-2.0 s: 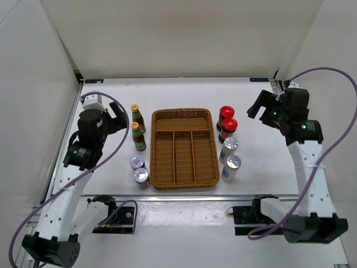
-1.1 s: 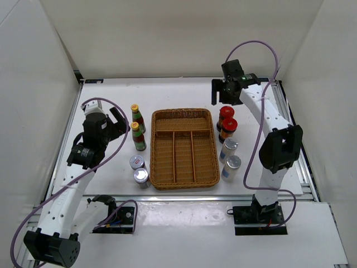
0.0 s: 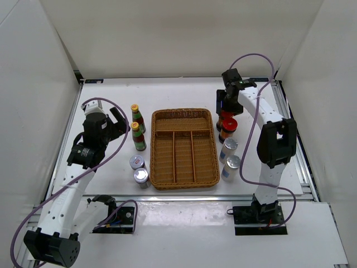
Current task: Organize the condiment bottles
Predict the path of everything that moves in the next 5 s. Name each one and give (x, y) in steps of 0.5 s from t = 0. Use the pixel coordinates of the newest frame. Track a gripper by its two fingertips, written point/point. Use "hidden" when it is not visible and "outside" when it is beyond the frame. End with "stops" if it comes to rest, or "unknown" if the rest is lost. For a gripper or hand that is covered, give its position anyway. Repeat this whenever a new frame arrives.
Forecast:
red-lidded sauce jar: (225, 119) (225, 119) (210, 103) (201, 113) (199, 119) stops
robot's right gripper: (220, 114)/(234, 115) (219, 113)/(234, 112) (205, 97)/(220, 94) (196, 107)/(209, 104) (193, 113)/(208, 110) (224, 87)/(246, 89) (221, 119)/(239, 122) (220, 121)/(238, 124) (221, 120)/(239, 123) (219, 123)/(236, 124) (222, 123)/(236, 124)

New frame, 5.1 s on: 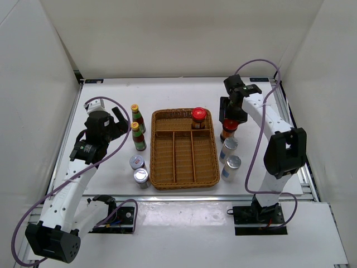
red-lidded sauce jar: (229, 130) (228, 98) (196, 97) (177, 108) (172, 116) stops
silver-capped white shaker: (228, 150) (228, 150) (228, 150) (228, 150) (228, 150) (228, 150) (228, 150) (228, 150) (224, 142) (217, 128) (205, 139)
robot's right gripper: (224, 122)/(238, 123) (222, 87)/(238, 87) (182, 88)/(197, 83) (165, 99)/(178, 93) (165, 110)/(177, 104) (180, 94)/(199, 89) (223, 127)/(241, 128) (222, 144)/(239, 145) (224, 145)/(237, 145) (212, 123)/(226, 121) (197, 138)/(208, 135)

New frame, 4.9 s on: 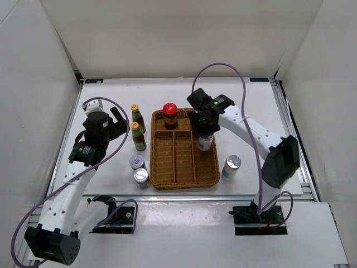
silver-capped white shaker: (231, 168) (231, 168) (231, 168) (231, 168) (231, 166) (227, 153) (211, 157) (208, 161) stops
robot's left gripper: (108, 129)/(125, 121) (108, 129)/(125, 121) (108, 129)/(125, 121) (108, 129)/(125, 121) (108, 129)/(125, 121) (108, 129)/(125, 121) (108, 129)/(125, 121) (107, 129)/(125, 121) (109, 129)/(126, 122) (120, 107)/(137, 105) (127, 107)/(144, 106)
robot's right gripper: (198, 136)/(210, 132) (194, 138)/(212, 134) (225, 125)/(247, 128) (222, 160)/(239, 164) (225, 162)/(238, 165) (219, 145)/(232, 145) (202, 153)/(215, 152) (197, 155)/(217, 156) (204, 146)/(223, 146) (205, 159)/(223, 157) (206, 161)/(224, 157)

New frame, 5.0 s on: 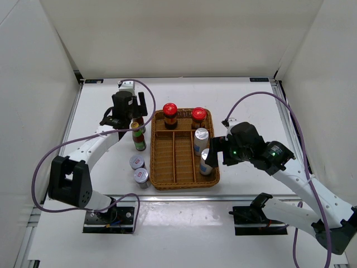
yellow-capped sauce bottle: (138, 119) (138, 119) (137, 114) (139, 93) (175, 112) (182, 136) (184, 137) stops
yellow-capped sauce bottle: (138, 137) (138, 137) (138, 137) (138, 137) (138, 137) (138, 137) (138, 137) (138, 137) (138, 137) hidden (137, 127)
robot's left gripper: (127, 107)/(144, 106) (131, 108)/(138, 108) (130, 104)/(137, 104) (132, 78)/(140, 78) (170, 97)/(178, 99) (180, 121)/(187, 123) (183, 122)/(190, 125) (175, 109)/(194, 116) (130, 118)/(151, 119) (131, 128)/(149, 127) (131, 122)/(139, 122)
robot's right gripper: (206, 161)/(224, 157) (206, 161)/(224, 157) (206, 164)/(223, 160) (209, 168)/(225, 163) (213, 168)/(229, 163) (216, 171)/(233, 167) (216, 171)/(233, 167) stops

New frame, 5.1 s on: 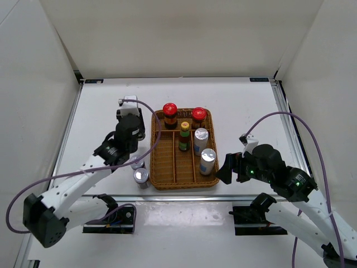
yellow-capped sauce bottle: (137, 127) (173, 144) (183, 157) stops
small white-lidded spice jar: (138, 165) hidden hidden (138, 165) (138, 165) (138, 165) (139, 165) (146, 156) (155, 141) (161, 144) (162, 145)
robot's left gripper: (130, 116)/(139, 116) (166, 128)/(175, 130) (183, 145)/(191, 149) (174, 137)/(193, 145) (120, 134)/(140, 128) (126, 158)/(143, 151) (132, 162)/(144, 156) (127, 149)/(139, 143) (147, 133)/(159, 130) (155, 138)/(167, 136) (149, 137)/(166, 134)

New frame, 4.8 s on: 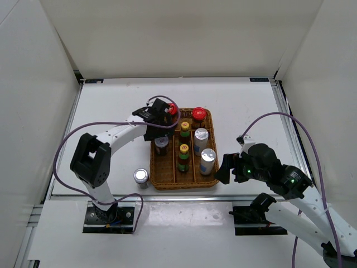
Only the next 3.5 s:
small white-lidded spice jar: (142, 178) (142, 178) (140, 180) (146, 159) (158, 158) (162, 159) stops
robot's left gripper: (154, 139)/(170, 135) (132, 148)/(150, 143) (131, 182)/(148, 175) (134, 163)/(149, 157) (152, 156)/(166, 154) (154, 158)/(168, 157) (151, 148)/(170, 146) (110, 121)/(132, 121)
robot's right gripper: (215, 175)/(231, 172) (215, 175)/(231, 172) (215, 176)/(231, 172) (214, 176)/(231, 172) (214, 176)/(231, 172) (215, 175)/(232, 172) (218, 169)/(237, 168) (219, 164)/(238, 164)

